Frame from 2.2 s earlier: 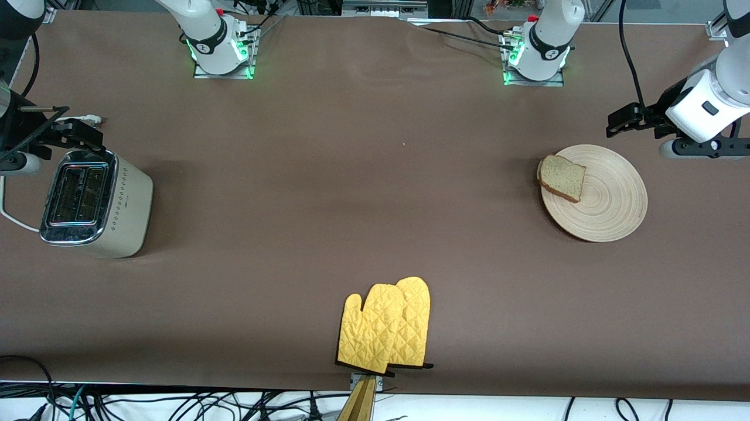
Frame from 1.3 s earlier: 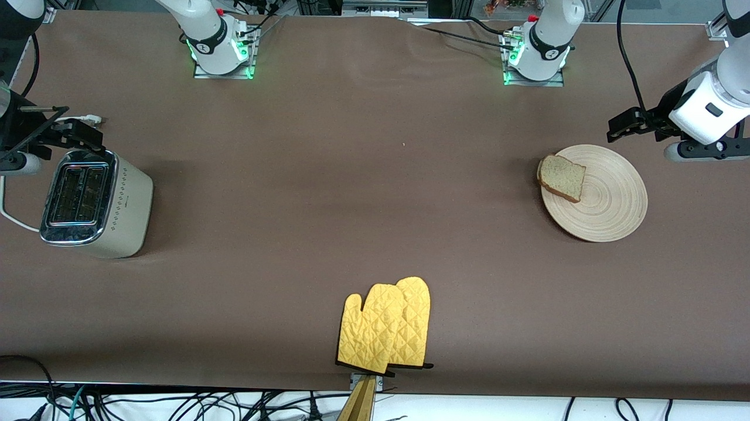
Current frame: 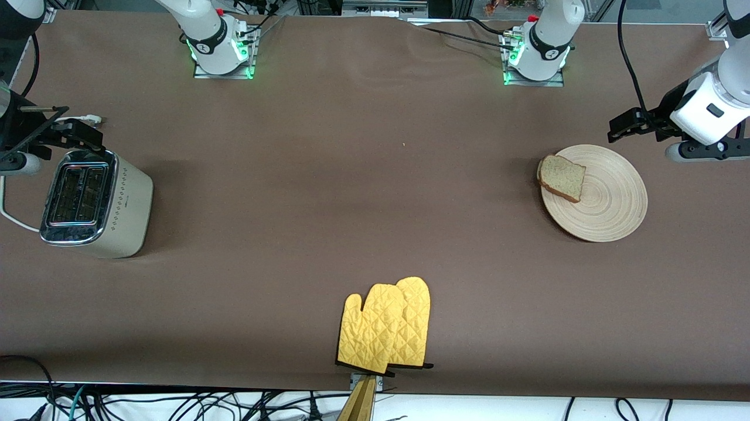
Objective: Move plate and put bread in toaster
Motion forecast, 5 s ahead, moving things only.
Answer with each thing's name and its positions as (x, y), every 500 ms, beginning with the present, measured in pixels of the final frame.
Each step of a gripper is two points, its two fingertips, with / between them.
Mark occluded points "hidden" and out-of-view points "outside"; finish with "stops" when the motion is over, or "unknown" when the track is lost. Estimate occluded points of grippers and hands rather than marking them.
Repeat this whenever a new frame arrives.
robot's left gripper: (611, 138)/(655, 136) (611, 138)/(655, 136) (611, 138)/(655, 136) (611, 138)/(655, 136) (633, 151)/(676, 149) (691, 190)/(725, 191) (687, 204)/(710, 208) (668, 204)/(685, 208) (654, 200)/(666, 207) (642, 193)/(648, 200) (631, 191)/(634, 198)

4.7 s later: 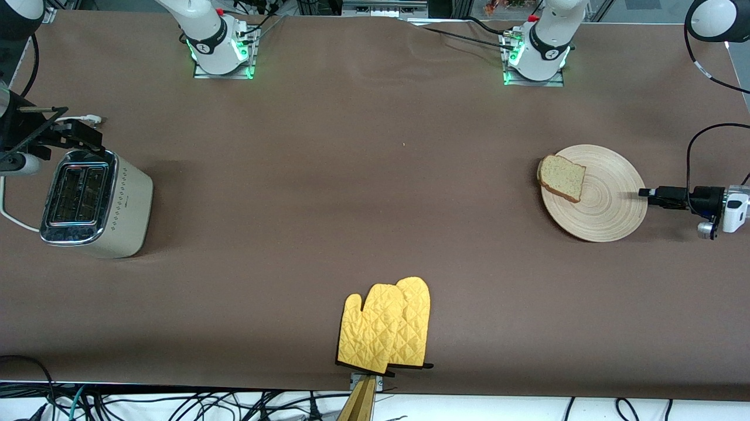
round wooden plate: (594, 193) (594, 193) (591, 192) (588, 192) (587, 193) (579, 198) (559, 203) (496, 210) (423, 210) (368, 206) (341, 204)
slice of bread: (561, 178) (561, 178) (559, 177) (557, 177) (554, 178) (546, 183) (527, 186) (464, 192) (389, 197) (335, 196) (311, 196)
robot's left gripper: (640, 192)/(645, 200) (629, 190)/(631, 197) (623, 191)/(624, 196) (617, 193)/(618, 195) (618, 194)/(618, 195) (613, 199)/(612, 200) (594, 206)/(593, 207) (530, 217)/(530, 218) (454, 209)/(455, 209) (396, 203)/(397, 204) (376, 199)/(377, 200)

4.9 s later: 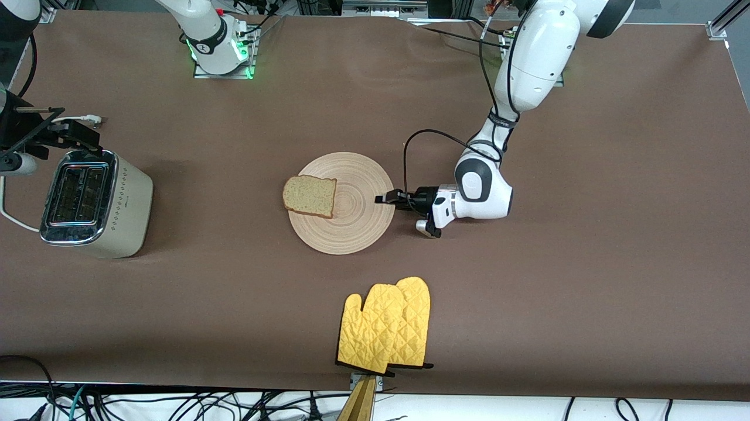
slice of bread: (311, 195) (312, 197) (313, 198) (313, 198) (313, 198) (313, 198) (313, 198) (311, 199) (264, 195) (202, 190) (98, 179)
robot's left gripper: (376, 199)/(377, 200) (375, 200)/(380, 203) (403, 208)/(414, 215) (500, 195)/(518, 205) (551, 153)/(587, 163) (600, 128)/(648, 136) (624, 136)/(673, 142) (630, 134)/(679, 139) (639, 138)/(690, 142) stops
robot's right gripper: (49, 154)/(98, 153) (85, 154)/(130, 150) (188, 179)/(216, 179) (246, 182)/(268, 186) (272, 190)/(292, 192) (278, 192)/(289, 194) (286, 194)/(286, 194) (289, 193)/(289, 193) (246, 194)/(247, 194) (174, 186)/(175, 186) (66, 171)/(68, 171)

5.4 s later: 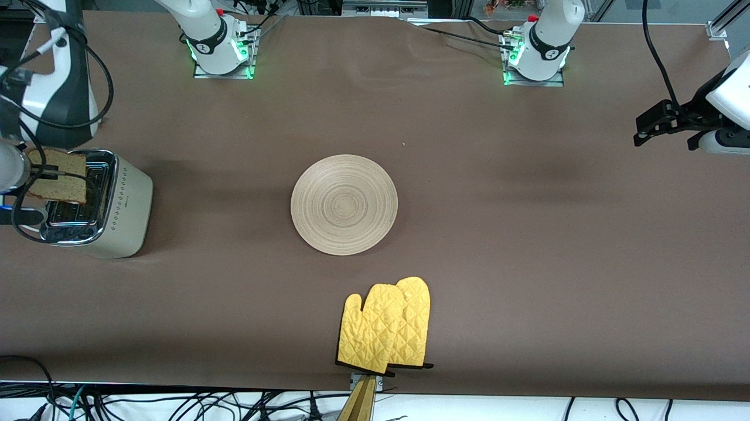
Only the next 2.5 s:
slice of bread: (56, 177) (65, 189) (71, 194) (83, 195) stops
robot's right gripper: (23, 169)/(24, 169) (26, 183)/(28, 183) (34, 195)/(35, 195) (14, 196)/(55, 198) (66, 160)/(113, 162) (76, 154)/(120, 154)

